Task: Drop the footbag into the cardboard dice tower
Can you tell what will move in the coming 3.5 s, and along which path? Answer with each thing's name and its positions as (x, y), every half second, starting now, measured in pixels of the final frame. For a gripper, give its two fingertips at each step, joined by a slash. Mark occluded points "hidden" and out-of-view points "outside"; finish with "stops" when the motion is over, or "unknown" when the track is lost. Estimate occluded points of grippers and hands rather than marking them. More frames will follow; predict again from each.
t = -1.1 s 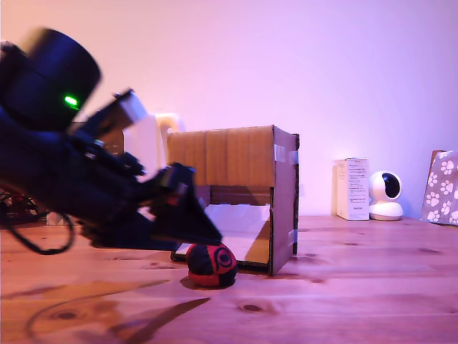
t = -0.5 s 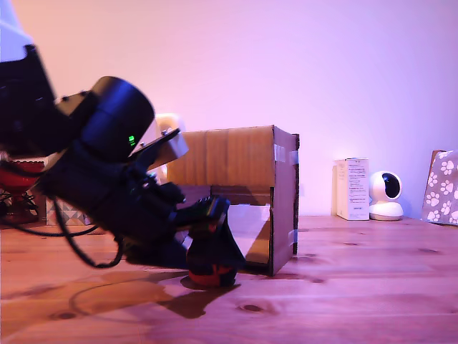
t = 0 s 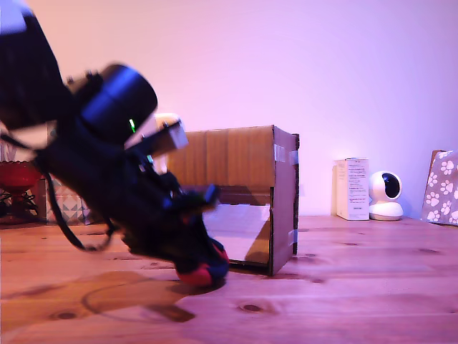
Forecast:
red and black footbag: (203, 262) (194, 137) (201, 54) (222, 88) (224, 116) (200, 211) (188, 257) (188, 257)
gripper: (213, 267)/(220, 266) (197, 151)/(203, 148) (206, 54)/(212, 51) (233, 86)/(238, 83) (231, 113)/(238, 111) (218, 103)/(249, 91) (223, 91)/(225, 90) (203, 80)/(203, 80)

